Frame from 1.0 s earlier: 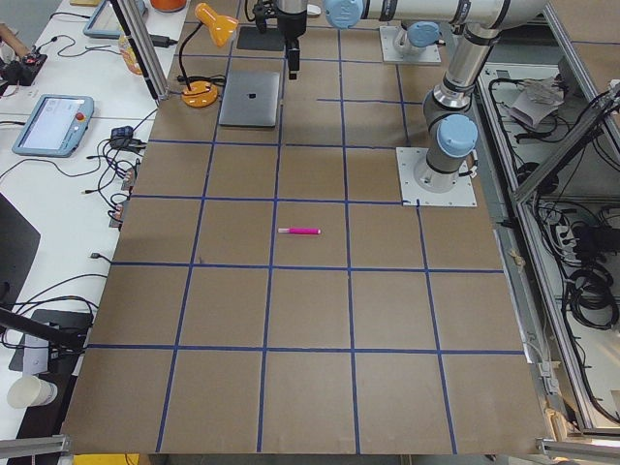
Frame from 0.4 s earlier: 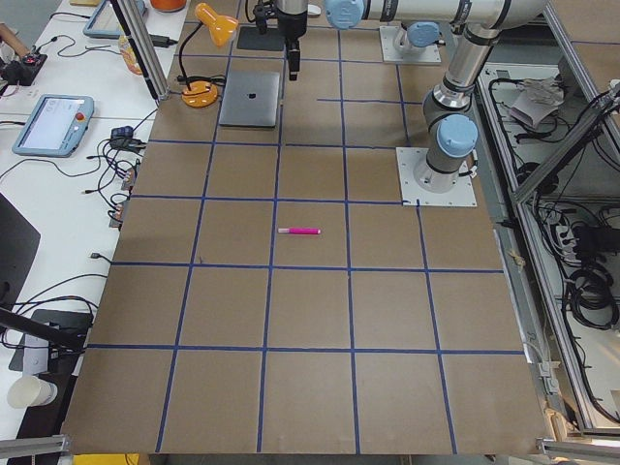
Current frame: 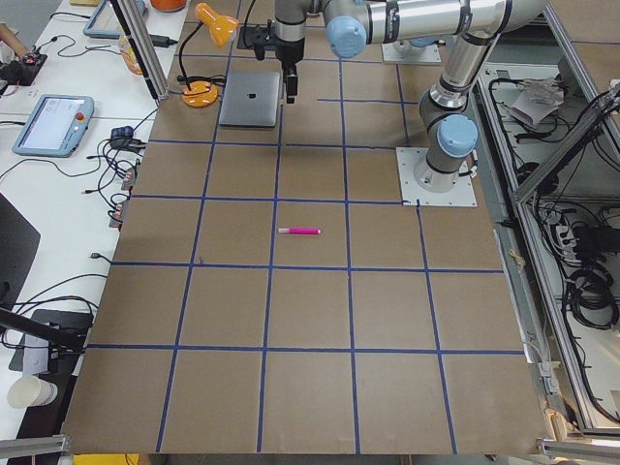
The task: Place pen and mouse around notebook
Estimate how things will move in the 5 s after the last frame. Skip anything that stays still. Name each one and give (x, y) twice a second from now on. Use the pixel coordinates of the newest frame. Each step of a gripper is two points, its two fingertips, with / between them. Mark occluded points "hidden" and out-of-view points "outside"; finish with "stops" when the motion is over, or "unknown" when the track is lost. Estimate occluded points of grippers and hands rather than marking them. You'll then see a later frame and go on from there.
pink pen: (299, 231) (299, 231) (299, 231) (299, 231) (299, 230) (296, 221) (294, 199) (294, 154) (295, 114) (300, 104) (305, 95)
white computer mouse: (309, 10) (309, 10) (309, 10) (309, 10) (309, 10) (309, 10) (308, 9) (307, 6) (302, 5) (281, 15) (260, 25)
right gripper: (291, 104)/(291, 94) (297, 152)/(296, 141) (303, 200)/(301, 188) (301, 232)/(300, 218) (299, 237)/(299, 228) (297, 226)/(296, 219) (296, 202)/(293, 197) (297, 157)/(292, 153) (298, 116)/(292, 113) (303, 106)/(297, 104) (308, 96)/(302, 95)
left gripper: outside outside outside (301, 8)/(301, 1) (301, 10)/(301, 2) (302, 12)/(302, 4) (302, 13)/(302, 5) (303, 11)/(302, 3) (300, 10)/(298, 2) (279, 20)/(278, 12) (257, 30)/(257, 21)

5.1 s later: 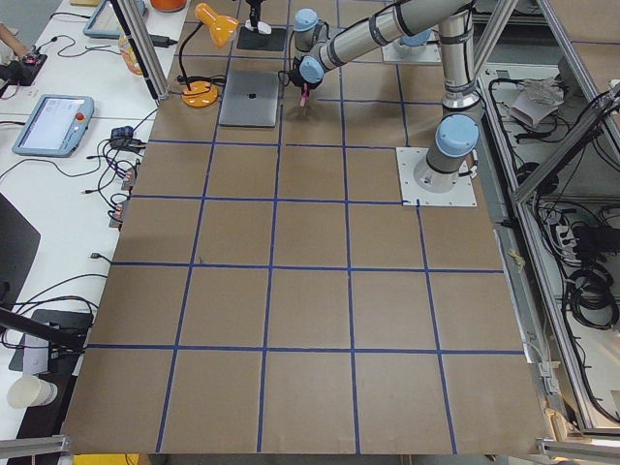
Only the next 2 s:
right gripper: (308, 95)/(302, 94) (310, 98)/(303, 97) (314, 99)/(299, 97) (309, 86)/(295, 88) (303, 72)/(297, 78)

